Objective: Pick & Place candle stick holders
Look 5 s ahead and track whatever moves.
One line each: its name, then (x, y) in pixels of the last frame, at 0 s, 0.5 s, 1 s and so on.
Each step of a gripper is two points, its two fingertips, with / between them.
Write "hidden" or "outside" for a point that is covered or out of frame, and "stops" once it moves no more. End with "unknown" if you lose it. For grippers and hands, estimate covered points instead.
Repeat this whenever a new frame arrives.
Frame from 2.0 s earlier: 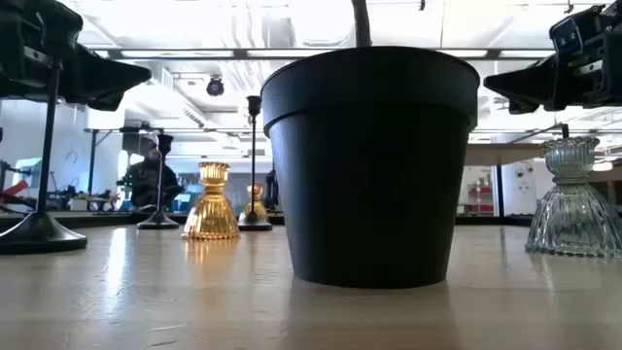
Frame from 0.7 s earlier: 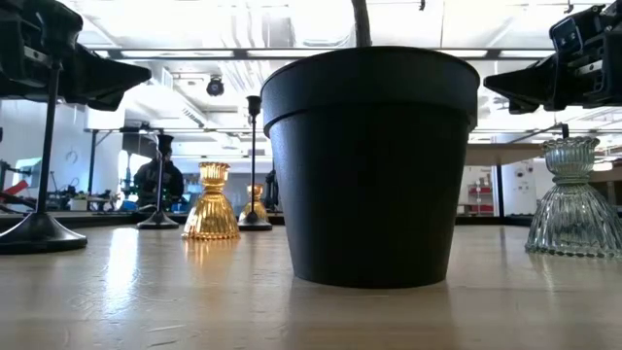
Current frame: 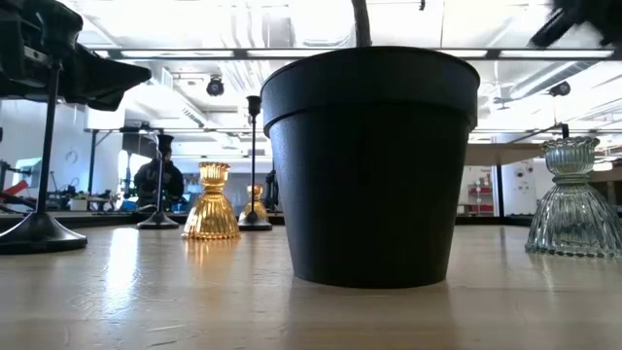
clear ribbed glass candle holder: (574, 198) (574, 198) (574, 198) (574, 198) (574, 198) (572, 195) (571, 193) (540, 165) (489, 119) hidden hidden
robot's left gripper: (146, 83)/(146, 83) (146, 83)/(146, 83) (147, 83)/(146, 83) (145, 31)/(144, 30) (140, 10)/(139, 9) (141, 10)/(140, 9) (141, 10)/(140, 9) (140, 10)/(140, 9) (142, 11)/(141, 10) (144, 16)/(144, 15) (146, 20)/(145, 19)
robot's right gripper: outside outside (525, 9)/(525, 9) (522, 74)/(522, 76) (538, 116)/(541, 134) (566, 138)/(566, 159) (568, 168)/(567, 176) (552, 143)/(552, 145) (498, 99)/(499, 100) (464, 86)/(464, 86) (453, 109)/(454, 110)

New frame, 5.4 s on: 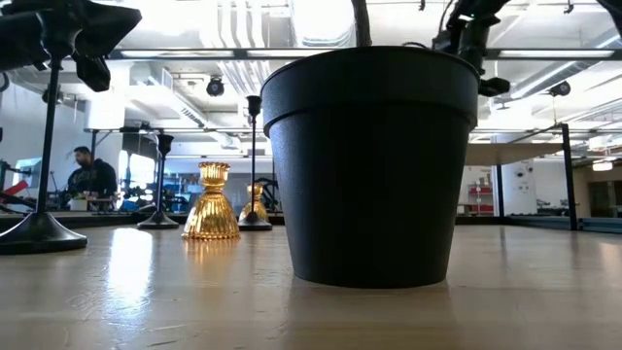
robot's left gripper: (146, 21)/(145, 20) (147, 24)/(146, 23) (147, 24)/(146, 23) (147, 24)/(146, 23) (147, 24)/(146, 23) (147, 25)/(147, 24) (148, 28)/(148, 27) (149, 31)/(148, 30) (149, 36)/(149, 35) (150, 41)/(150, 40) (149, 53)/(150, 52)
robot's right gripper: (458, 116)/(460, 117) (472, 120)/(473, 120) (469, 123)/(470, 124) (467, 124)/(474, 125) (466, 121)/(473, 123) (456, 91)/(463, 94) (434, 73)/(436, 74) (422, 105)/(422, 105) (424, 121)/(424, 121) (420, 114)/(420, 114) (423, 123)/(423, 123)

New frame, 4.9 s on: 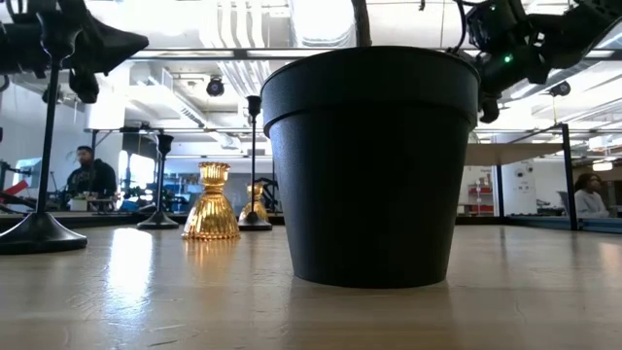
robot's left gripper: (150, 48)/(150, 47) (148, 60)/(148, 59) (145, 70)/(145, 70) (143, 76)/(143, 75) (142, 78)/(142, 78) (141, 80)/(141, 79) (141, 80)/(141, 80) (142, 84)/(142, 83) stops
robot's right gripper: (423, 120)/(423, 120) (411, 138)/(411, 138) (423, 127)/(423, 127) (439, 133)/(439, 133) (454, 128)/(454, 128) (461, 131)/(461, 131) (468, 132)/(468, 132) (432, 110)/(432, 110) (508, 19)/(508, 19) outside outside

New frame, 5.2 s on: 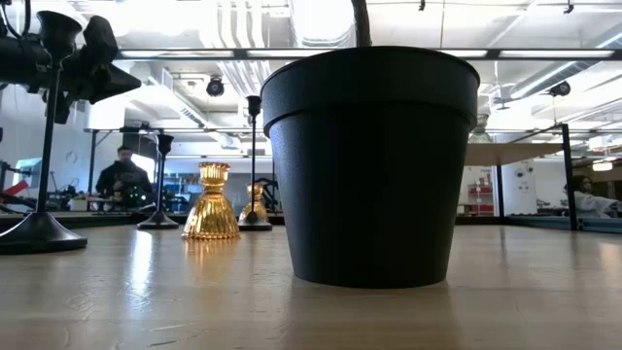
clear ribbed glass candle holder: hidden hidden hidden hidden hidden hidden (551, 84) (510, 85) hidden hidden hidden
robot's right gripper: outside outside outside outside outside outside (611, 66)/(612, 68) (502, 53)/(503, 54) (447, 83)/(448, 84) (425, 110)/(426, 110) (430, 120)/(431, 120)

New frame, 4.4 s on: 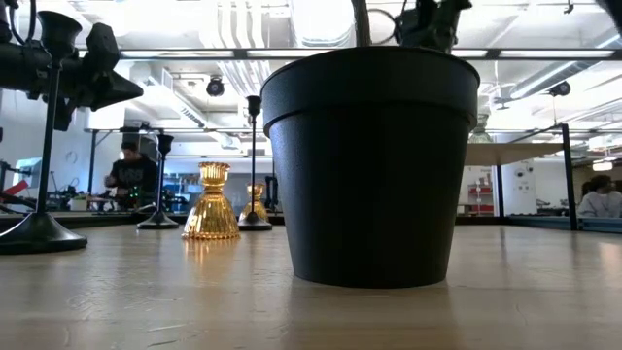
robot's left gripper: (143, 95)/(143, 94) (142, 95)/(143, 94) (142, 94)/(143, 94) (142, 94)/(143, 94) (142, 95)/(143, 94) (142, 95)/(143, 94) (142, 95)/(143, 94) (142, 91)/(143, 91) (141, 74)/(142, 73) stops
robot's right gripper: (425, 103)/(426, 104) (429, 120)/(430, 120) (430, 119)/(431, 120) (426, 120)/(427, 121) (422, 119)/(424, 121) (415, 118)/(419, 121) (415, 117)/(419, 119) (421, 80)/(424, 84) outside outside (475, 36)/(475, 37)

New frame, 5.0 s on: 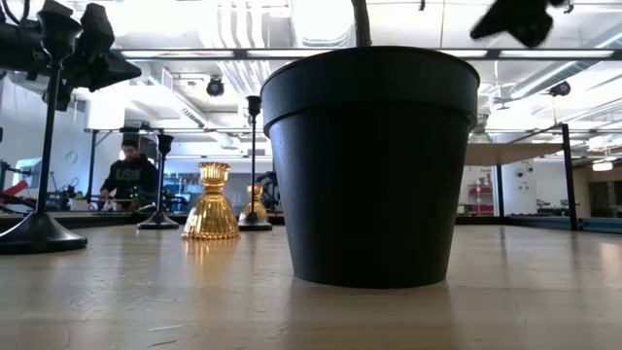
robot's right gripper: (475, 36)/(475, 37) (469, 125)/(469, 125) (482, 181)/(481, 184) (452, 180)/(452, 184) (405, 182)/(410, 185) (383, 183)/(392, 187) (366, 178)/(374, 182) (362, 140)/(368, 147) (391, 56)/(397, 63) (376, 71)/(384, 75) (348, 103)/(358, 105)

